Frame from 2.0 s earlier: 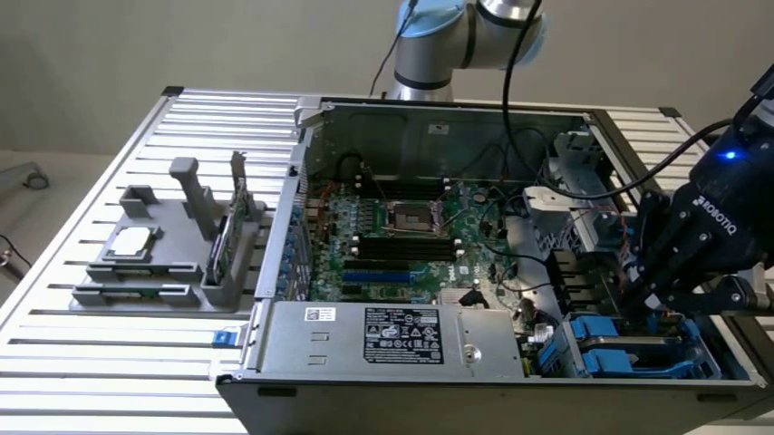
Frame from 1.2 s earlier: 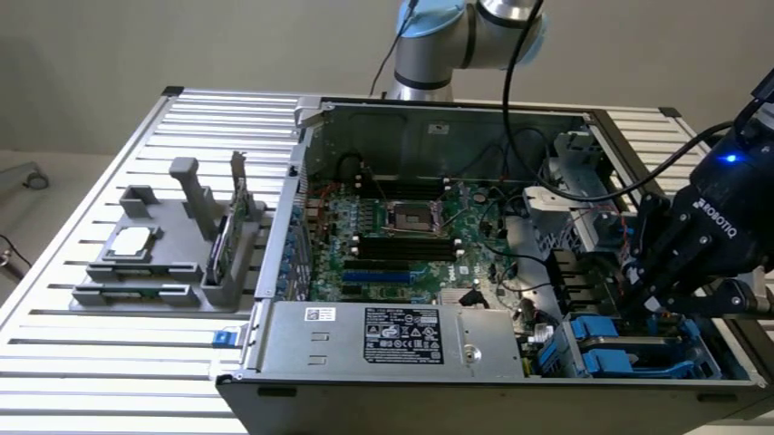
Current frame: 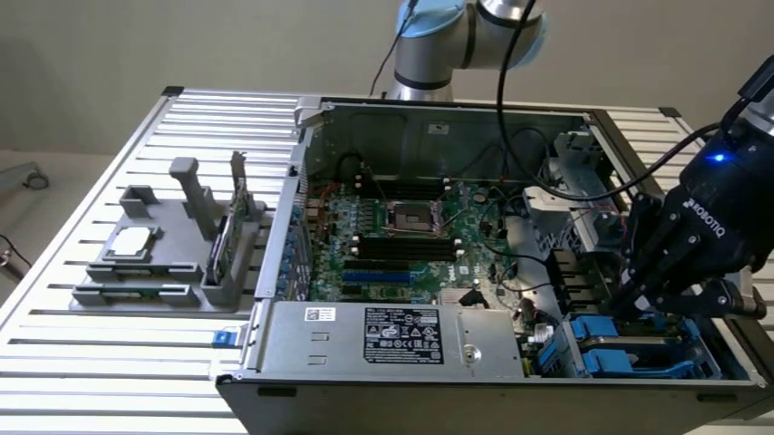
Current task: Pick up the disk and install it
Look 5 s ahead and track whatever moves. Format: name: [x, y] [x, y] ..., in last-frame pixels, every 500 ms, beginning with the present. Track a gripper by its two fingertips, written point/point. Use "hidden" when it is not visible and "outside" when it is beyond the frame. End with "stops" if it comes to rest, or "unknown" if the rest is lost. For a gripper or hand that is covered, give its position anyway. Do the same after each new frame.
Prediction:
gripper: [622, 317]/[620, 312] [622, 316]/[618, 307] [632, 315]/[618, 291] [634, 303]/[621, 279] [635, 301]/[621, 277] [639, 300]/[625, 276] stops

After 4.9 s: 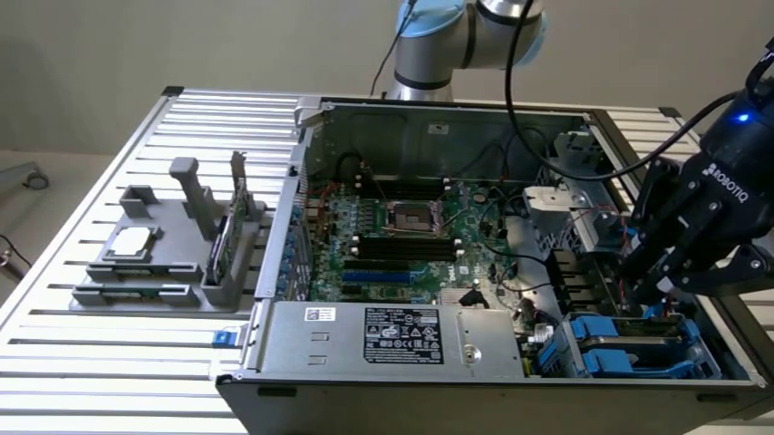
gripper: [642, 302]/[628, 278] [642, 303]/[628, 279] [642, 303]/[628, 280] [642, 304]/[628, 281] [639, 304]/[626, 281] [638, 303]/[624, 279] [636, 302]/[623, 279] [633, 301]/[620, 278] [632, 296]/[619, 273] [632, 288]/[619, 266] [633, 287]/[620, 265]

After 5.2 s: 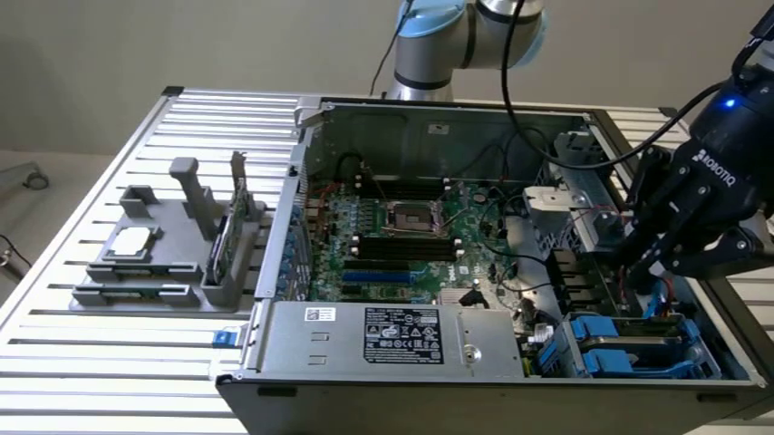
gripper: [635, 287]/[622, 265] [641, 288]/[628, 266] [644, 291]/[631, 269] [650, 292]/[636, 270] [652, 293]/[638, 271] [647, 286]/[643, 280] [647, 286]/[644, 281] [643, 288]/[639, 282] [643, 292]/[640, 286] [652, 309]/[648, 303] [652, 327]/[648, 320]

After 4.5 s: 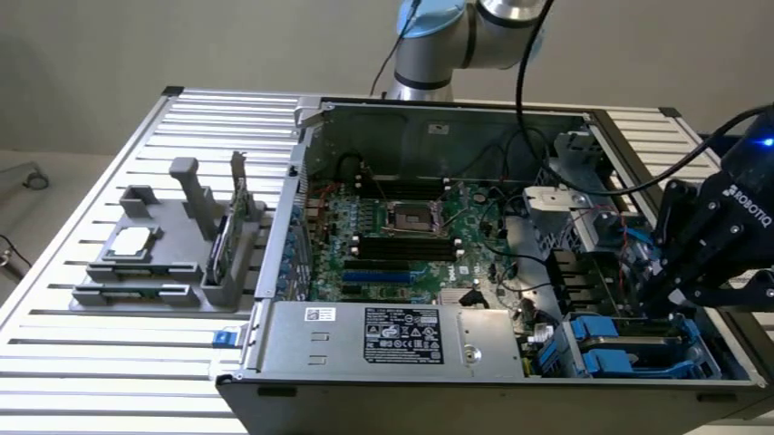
gripper: [652, 309]/[648, 303] [652, 327]/[648, 320] [637, 327]/[634, 321] [635, 324]/[632, 318] [631, 317]/[628, 310] [629, 309]/[625, 303] [628, 306]/[625, 299] [630, 309]/[627, 302] [632, 311]/[629, 305] stops

